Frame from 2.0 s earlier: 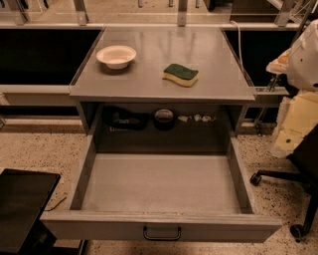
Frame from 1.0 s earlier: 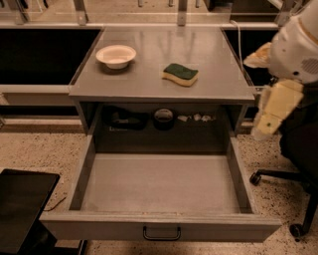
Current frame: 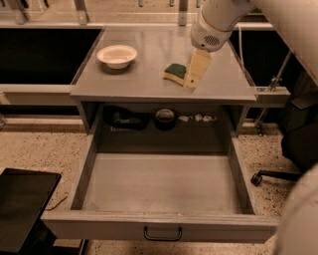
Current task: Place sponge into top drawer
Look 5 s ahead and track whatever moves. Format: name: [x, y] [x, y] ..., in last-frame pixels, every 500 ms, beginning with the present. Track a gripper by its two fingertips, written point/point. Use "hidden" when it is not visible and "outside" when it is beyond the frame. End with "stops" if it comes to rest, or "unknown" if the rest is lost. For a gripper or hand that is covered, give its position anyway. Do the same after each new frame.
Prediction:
robot gripper with yellow fingers: [189, 90]/[192, 35] [180, 82]/[184, 29] [186, 77]/[195, 26] [193, 69]/[207, 18] [193, 66]/[209, 19] [190, 69]/[208, 27] [185, 73]/[203, 33] [176, 87]/[193, 47] [173, 91]/[189, 53] [172, 92]/[188, 54] [172, 86]/[183, 60]

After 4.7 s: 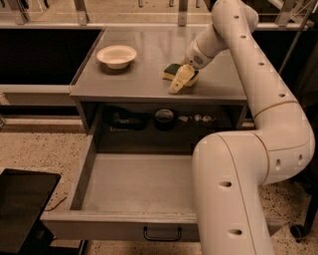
green and yellow sponge: [181, 75] [181, 74] [191, 66] [207, 54] [218, 47] [227, 43] [237, 38] [234, 69] [235, 105] [238, 115] [226, 131]
robot gripper with yellow fingers: [172, 92]/[187, 54] [172, 82]/[181, 62] [181, 71]/[189, 56] [195, 58]/[203, 41] [205, 52]/[214, 32] [213, 47]/[223, 25] [221, 43]/[233, 17] [219, 74]/[231, 48] [221, 108]/[234, 83] [226, 117]/[239, 95] [215, 134]/[227, 113]

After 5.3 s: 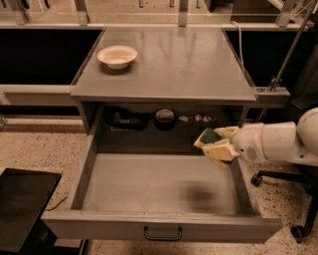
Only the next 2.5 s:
green and yellow sponge: [215, 148] [191, 173] [182, 179] [180, 180] [179, 182] [177, 184]
robot gripper with yellow fingers: [204, 150]/[215, 131] [180, 174]/[190, 157] [172, 181]/[182, 165] [170, 182]/[180, 165] [167, 185]/[179, 167] [165, 188]/[177, 168]

